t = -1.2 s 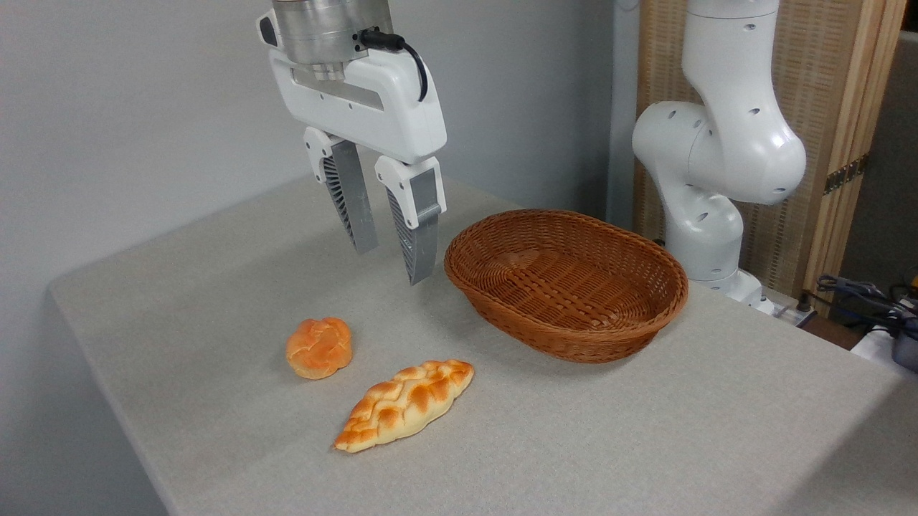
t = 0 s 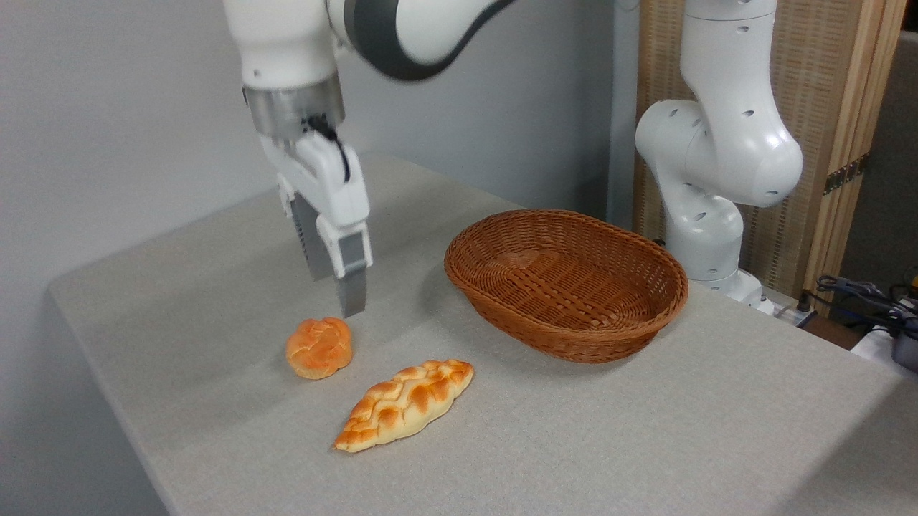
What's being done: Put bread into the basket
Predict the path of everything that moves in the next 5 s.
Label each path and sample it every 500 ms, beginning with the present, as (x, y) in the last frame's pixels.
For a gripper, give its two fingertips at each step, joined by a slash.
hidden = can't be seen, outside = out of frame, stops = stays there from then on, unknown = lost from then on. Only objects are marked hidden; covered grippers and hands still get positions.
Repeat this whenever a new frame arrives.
round orange bread roll: (318, 348) (318, 348) (318, 348) (318, 348) (318, 348) (317, 348) (316, 350) (330, 337) (415, 275) (491, 239) (504, 247)
white gripper with gray fingers: (321, 278)/(353, 314) (311, 310)/(337, 347) (311, 315)/(336, 352) (311, 321)/(336, 357) (314, 327)/(333, 354) (318, 335)/(330, 350) (318, 336)/(329, 350) (331, 323)/(341, 336) (417, 260)/(428, 273) (490, 229)/(497, 241) (501, 239)/(507, 251)

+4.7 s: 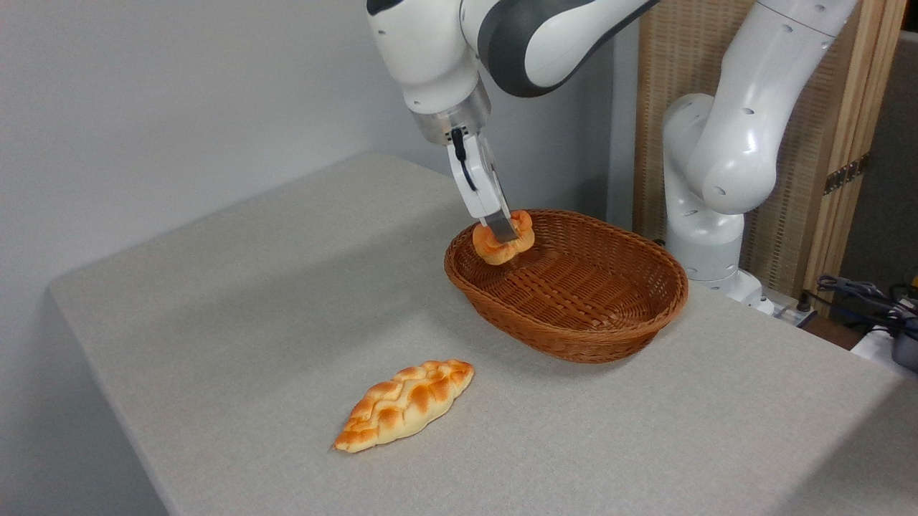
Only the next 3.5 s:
round orange bread roll: (503, 238) (505, 252) (509, 258) stops
white gripper with gray fingers: (501, 229)/(506, 241) (502, 245)/(508, 258) (497, 236)/(504, 258) (480, 230)/(491, 259) (415, 231)/(445, 266) (360, 235)/(405, 273) (351, 243)/(396, 277) (350, 247)/(396, 279)

